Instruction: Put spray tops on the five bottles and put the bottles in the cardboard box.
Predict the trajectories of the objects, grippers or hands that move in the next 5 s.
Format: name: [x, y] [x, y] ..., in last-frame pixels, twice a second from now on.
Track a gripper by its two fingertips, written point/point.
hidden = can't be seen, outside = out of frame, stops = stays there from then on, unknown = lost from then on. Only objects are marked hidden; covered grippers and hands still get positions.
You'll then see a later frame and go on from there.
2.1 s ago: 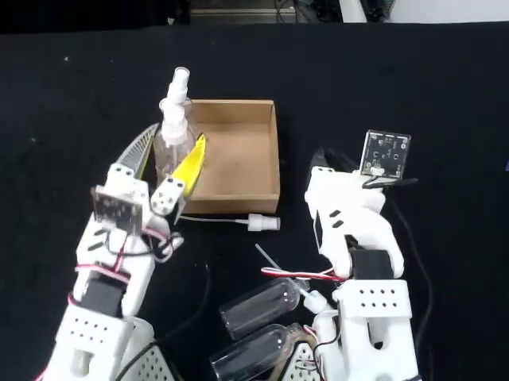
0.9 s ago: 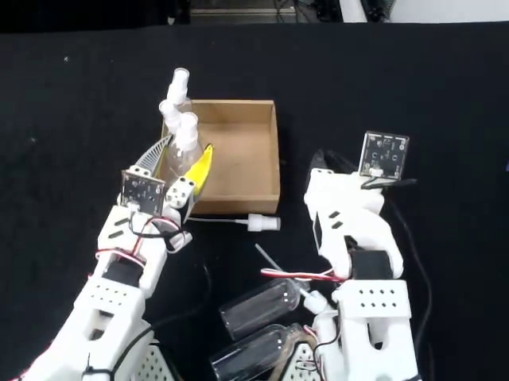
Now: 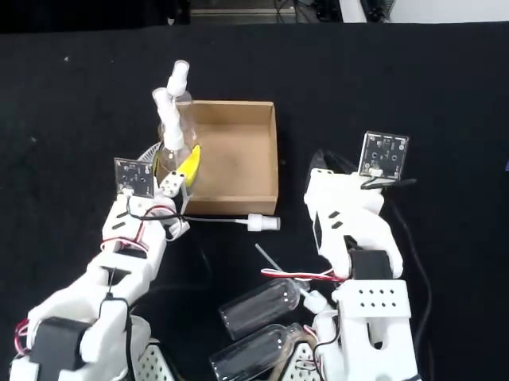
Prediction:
clear bottle with spray top: [176, 159] [174, 160] [166, 155] [166, 155] [166, 155] [167, 164] [168, 169] stops
left gripper: [163, 141]/[199, 144] [162, 143]/[197, 147] [153, 143]/[188, 144] [152, 143]/[188, 144] [150, 143]/[189, 144] [149, 143]/[195, 146] [149, 143]/[200, 147] [145, 142]/[198, 147] [131, 151]/[179, 155] [112, 166]/[149, 168] [93, 181]/[119, 181]

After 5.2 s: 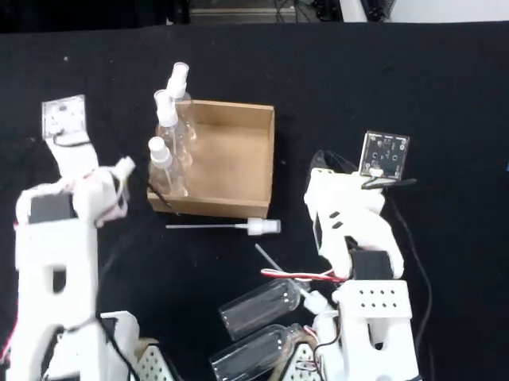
clear bottle with spray top: [167, 170] [167, 170] [173, 170] [167, 170] [177, 165] [174, 166] [171, 168] stops
left gripper: [86, 187]/[107, 187] [100, 173]/[119, 175] [122, 175]/[141, 177] [99, 184]/[116, 176] [102, 197]/[116, 203] [104, 201]/[119, 206] [107, 204]/[122, 208] [110, 208]/[126, 211] [95, 222]/[111, 223] [114, 239]/[133, 244] [186, 267]/[202, 286]
right gripper: [320, 150]/[326, 151] [314, 153]/[321, 154] [303, 148]/[310, 148] [295, 166]/[302, 165] [293, 168]/[300, 169] [293, 168]/[300, 169] [293, 168]/[300, 169] [293, 168]/[300, 169] [300, 172]/[307, 172] [349, 172]/[357, 172] [417, 186]/[426, 189]

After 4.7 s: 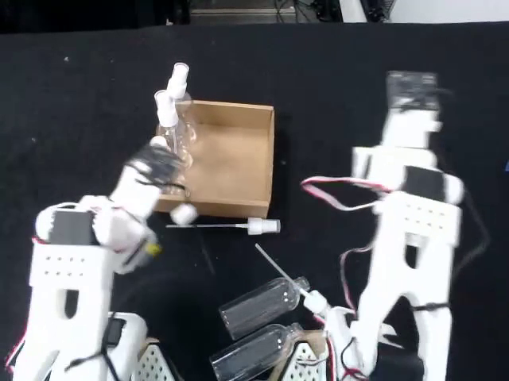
clear bottle without top: [263, 307] [263, 307] [263, 307] [263, 307] [263, 305] [261, 298] [259, 292] [254, 281] stops
clear bottle without top: [254, 353] [254, 353] [254, 353] [254, 353] [254, 352] [254, 350] [254, 347] [245, 328] stops
left gripper: [131, 246]/[151, 256] [222, 282]/[236, 306] [239, 283]/[254, 311] [247, 288]/[262, 318] [245, 300]/[258, 332] [246, 316]/[259, 349] [247, 332]/[261, 366] [238, 315]/[255, 345] [220, 273]/[239, 298] [156, 248]/[185, 261] [70, 237]/[106, 237]
right gripper: [380, 171]/[389, 171] [442, 197]/[451, 200] [448, 201]/[457, 204] [454, 204]/[463, 207] [457, 204]/[466, 208] outside outside outside [455, 163]/[468, 167] [382, 147]/[399, 148] [298, 143]/[319, 141]

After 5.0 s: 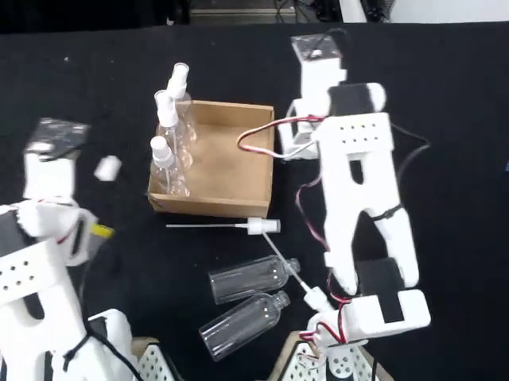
left gripper: [70, 237]/[106, 237] [48, 237]/[76, 225] [56, 243]/[81, 230] [62, 246]/[86, 233] stops
right gripper: [298, 143]/[319, 141] [262, 160]/[283, 156] [261, 168]/[282, 164] [261, 172]/[281, 168] [266, 172]/[279, 169] [270, 171]/[277, 170] [270, 168]/[277, 167] [270, 166]/[276, 165] [272, 161]/[284, 160] [275, 157]/[293, 154] [297, 190]/[317, 179]

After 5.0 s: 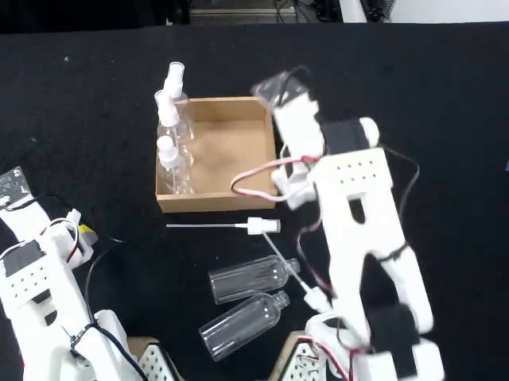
clear bottle without top: [254, 279] [254, 279] [254, 279] [251, 277] [250, 263] [250, 246] [376, 217] [386, 217] [381, 219] stops
clear bottle without top: [243, 325] [243, 325] [243, 325] [243, 326] [246, 330] [248, 336] stops
left gripper: [64, 247]/[87, 233] [64, 247]/[87, 233] [62, 247]/[86, 234] [61, 248]/[85, 234] [61, 248]/[85, 234] [60, 248]/[84, 233] [60, 248]/[84, 233] [62, 249]/[85, 234] [78, 244]/[102, 230] [87, 242]/[111, 230] [87, 242]/[112, 231]
right gripper: [297, 190]/[317, 179] [262, 265]/[276, 241] [250, 292]/[260, 261] [248, 293]/[256, 262] [247, 279]/[257, 249] [245, 262]/[259, 233] [364, 215]/[390, 216] [378, 201]/[405, 216] [380, 189]/[410, 201] [401, 194]/[415, 180] [413, 209]/[405, 178]

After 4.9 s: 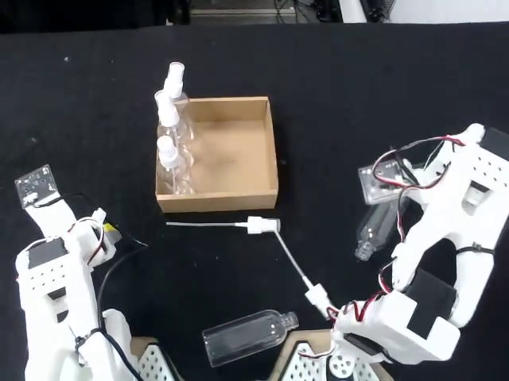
clear bottle without top: [381, 219] [381, 219] [387, 229] [395, 231] [403, 234] [403, 239] [418, 228] [462, 244] hidden hidden hidden
left gripper: [87, 242]/[112, 231] [87, 242]/[112, 231] [87, 242]/[112, 231] [87, 242]/[112, 231] [87, 242]/[112, 231] [89, 243]/[115, 238] [72, 236]/[105, 237] [123, 214]/[160, 226] [218, 233]/[247, 256] [276, 261]/[292, 287] [293, 269]/[303, 295]
right gripper: [417, 204]/[410, 172] [399, 229]/[382, 202] [405, 237]/[384, 213] [401, 242]/[401, 220] [398, 247]/[417, 227] [397, 251]/[421, 232] [409, 243]/[434, 226] [449, 257]/[475, 247] outside outside outside

